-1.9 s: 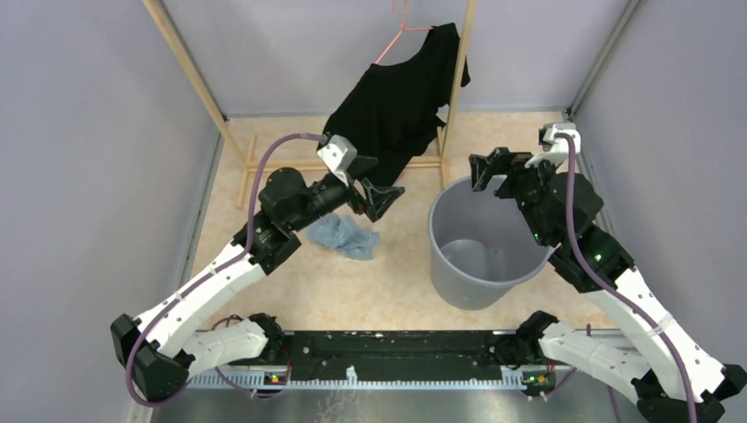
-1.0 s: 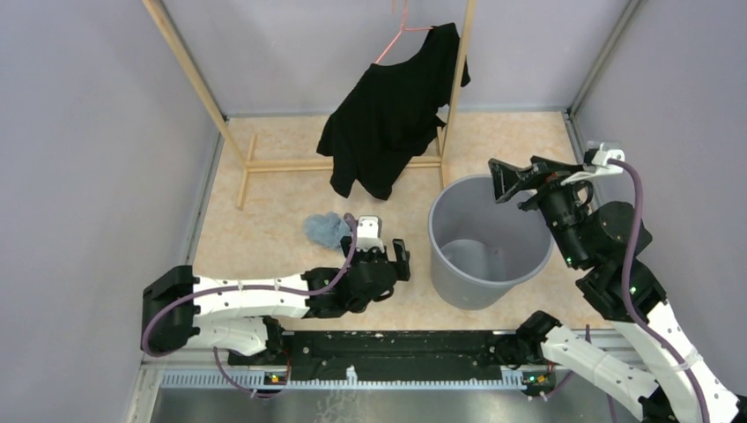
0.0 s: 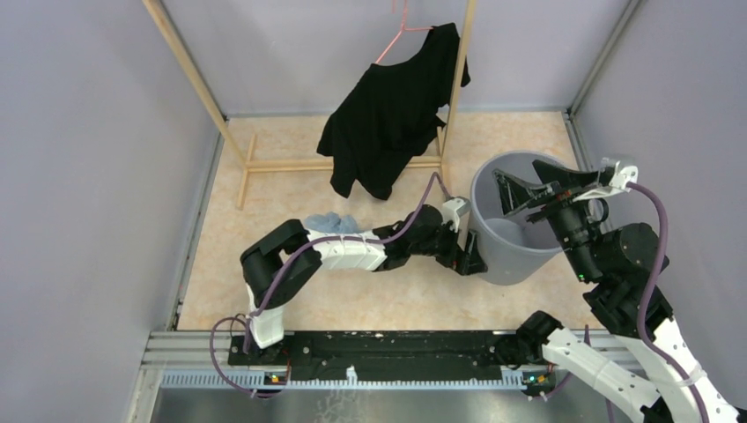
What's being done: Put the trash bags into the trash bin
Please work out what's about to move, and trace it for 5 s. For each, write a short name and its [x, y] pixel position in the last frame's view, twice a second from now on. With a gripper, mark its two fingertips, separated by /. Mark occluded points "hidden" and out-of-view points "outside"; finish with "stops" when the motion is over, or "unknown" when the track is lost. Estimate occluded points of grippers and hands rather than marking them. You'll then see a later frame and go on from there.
blue plastic bag: [342, 235] [342, 235] [342, 235] [342, 235] [344, 235] [348, 240] [355, 246] [363, 242] [376, 231] [376, 251] [375, 271]
grey trash bin: [525, 216] [531, 217] [532, 217] [533, 217] [548, 215] stops
robot's left gripper: [466, 255]/[487, 268] [420, 219]/[447, 227] [344, 185]/[376, 178] [307, 244]/[339, 236] [304, 243]/[336, 236] [325, 234]/[328, 234] [333, 240]/[333, 240] [329, 229]/[329, 229] [335, 247]/[355, 244] [338, 253]/[355, 253] [357, 286]/[379, 291]
robot's right gripper: [496, 167]/[533, 159] [453, 169]/[488, 154] [399, 206]/[424, 183] [409, 240]/[438, 223] [444, 229]/[479, 220] [386, 250]/[412, 232] [363, 262]/[370, 256] [385, 264]/[386, 264] [396, 245]/[396, 244] [373, 247]/[393, 237] [386, 240]/[408, 229]

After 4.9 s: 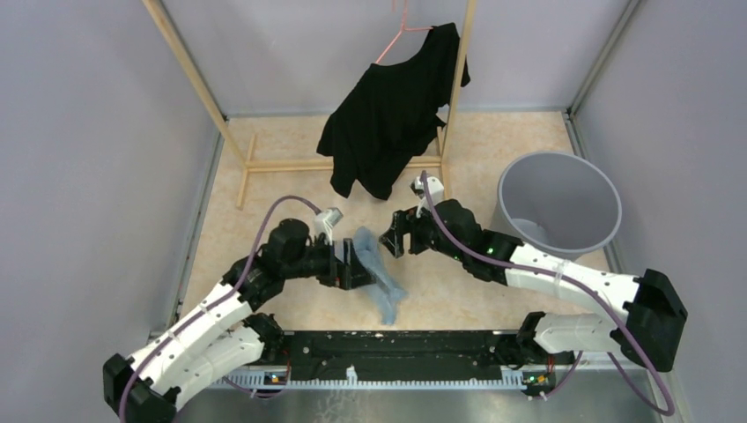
blue plastic bag: [376, 271] [373, 269] [373, 265] [383, 252] [392, 242] [395, 242] [401, 239] [422, 174] [406, 216] [383, 233] [376, 216]
robot's left gripper: [353, 273]/[374, 278] [354, 310]/[378, 311] [353, 295]/[374, 295] [343, 272]/[365, 268] [355, 280]/[378, 279] [377, 293]/[392, 291] [368, 283]/[368, 283] [401, 193]/[401, 193] [343, 295]/[343, 295] [346, 234]/[346, 234] [320, 240]/[320, 240]
robot's right gripper: [381, 238]/[403, 228] [391, 286]/[407, 272] [385, 287]/[393, 281] [393, 275]/[393, 275] [401, 263]/[401, 263] [401, 259]/[401, 259] [412, 268]/[412, 268] [396, 205]/[396, 205] [429, 287]/[429, 287] [415, 229]/[415, 229] [439, 246]/[439, 246]

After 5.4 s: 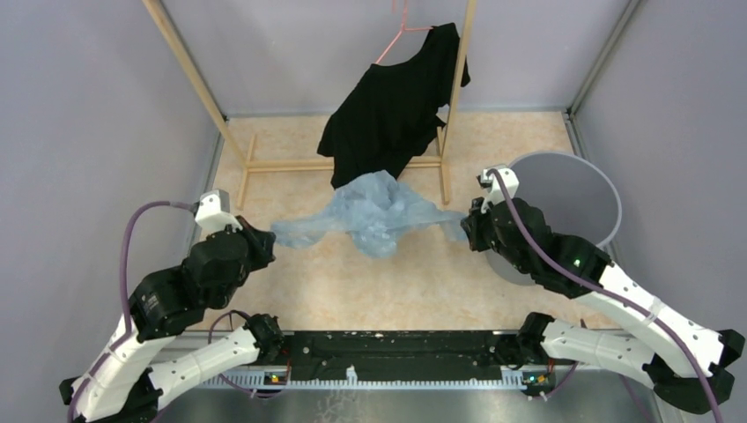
blue plastic bag: [372, 215] [377, 237] [385, 243] [374, 259] [348, 284] [334, 290] [334, 288] [350, 274] [379, 252] stops
robot's left gripper: [272, 234]/[272, 234] [309, 240]/[309, 240] [328, 248]/[328, 248] [325, 248]/[325, 248] [329, 253]/[329, 253] [325, 254]/[325, 254] [323, 251]/[323, 251] [320, 255]/[320, 255] [311, 258]/[342, 253] [303, 252]/[337, 248] [297, 238]/[330, 233]
robot's right gripper: [463, 221]/[463, 221] [441, 235]/[443, 235] [410, 231]/[439, 216] [386, 221]/[393, 219] [358, 252]/[369, 248] [389, 256]/[416, 247] [354, 318]/[372, 312] [394, 270]/[394, 270] [424, 243]/[424, 243] stops

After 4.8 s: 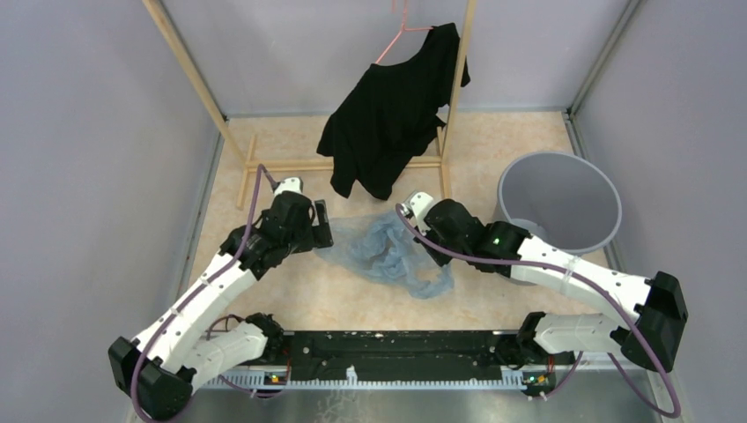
blue plastic bag: [384, 251] [383, 251] [374, 247] [372, 246] [375, 245] [375, 212] [382, 182] [379, 226] [398, 153] [372, 204] [383, 139]
robot's left gripper: [294, 239]/[328, 234] [314, 234]/[317, 233] [303, 250]/[303, 250] [305, 250]/[305, 250] [319, 254]/[319, 254] [353, 160]/[353, 160] [358, 193]/[358, 193] [331, 261]/[331, 261] [323, 164]/[323, 164] [350, 206]/[350, 206] [347, 227]/[347, 227]
robot's right gripper: [427, 247]/[427, 247] [424, 244]/[424, 244] [394, 234]/[424, 226] [414, 249]/[428, 247] [420, 252]/[420, 252] [442, 161]/[442, 161] [407, 198]/[408, 198] [427, 260]/[427, 260] [485, 160]/[485, 159] [409, 212]/[409, 212] [414, 218]/[414, 218]

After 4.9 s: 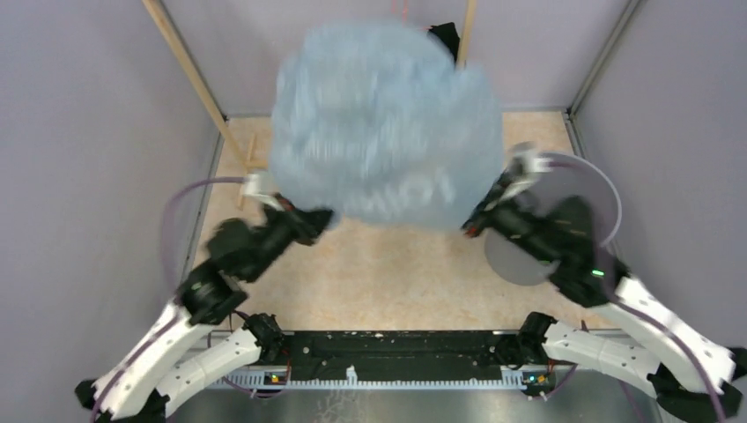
blue plastic bag: [383, 129] [383, 206] [392, 223] [383, 196] [386, 228] [394, 138] [389, 153] [385, 194] [368, 234] [337, 221] [326, 220]
robot's left gripper: [337, 204]/[337, 204] [323, 159]/[323, 159] [331, 266]/[331, 266] [309, 185]/[309, 185] [319, 200]/[319, 200] [343, 246]/[343, 246] [315, 149]/[315, 149] [316, 186]/[316, 186] [302, 158]/[302, 158] [266, 169]/[266, 169] [269, 167]/[269, 167]
robot's right gripper: [430, 195]/[430, 195] [452, 161]/[453, 160] [430, 281]/[430, 281] [462, 182]/[463, 182] [428, 199]/[428, 199] [420, 259]/[420, 259] [462, 194]/[462, 194] [442, 220]/[442, 220] [436, 219]/[440, 217] [462, 198]/[504, 189] [481, 214]/[493, 211]

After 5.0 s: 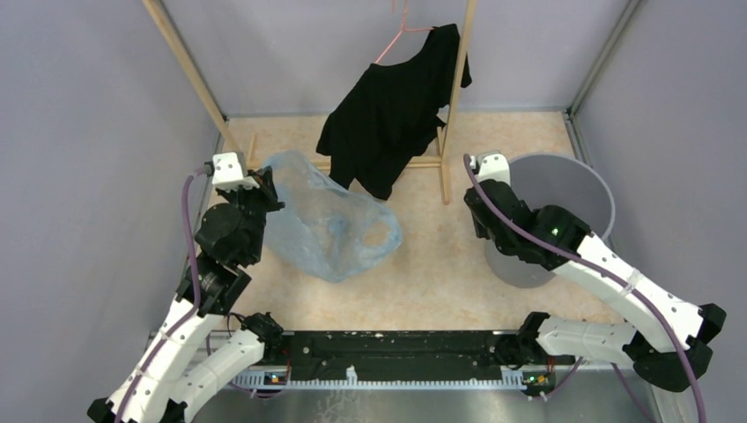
blue plastic bag: [326, 220] [325, 220] [324, 222] [321, 227] [314, 227] [309, 228] [303, 227] [295, 226] [404, 156] [501, 183] [474, 177]
grey trash bin: [546, 217] [488, 213] [456, 215] [454, 215] [456, 214] [459, 210] [462, 204] stops
robot's left gripper: [269, 167]/[269, 167] [269, 168]/[269, 168] [268, 169]/[268, 169] [254, 173]/[254, 173] [247, 175]/[247, 175] [237, 179]/[237, 179] [236, 180]/[236, 180] [240, 178]/[240, 178] [265, 116]/[265, 116] [426, 103]/[426, 103] [382, 103]/[382, 103]
robot's right gripper: [481, 214]/[491, 211] [442, 220]/[444, 219] [402, 239]/[419, 223] [373, 252]/[393, 223] [365, 276]/[390, 252] [372, 250]/[403, 234] [354, 240]/[387, 228] [356, 220]/[356, 220] [495, 134]/[495, 134] [608, 122]/[608, 122] [508, 115]/[508, 115]

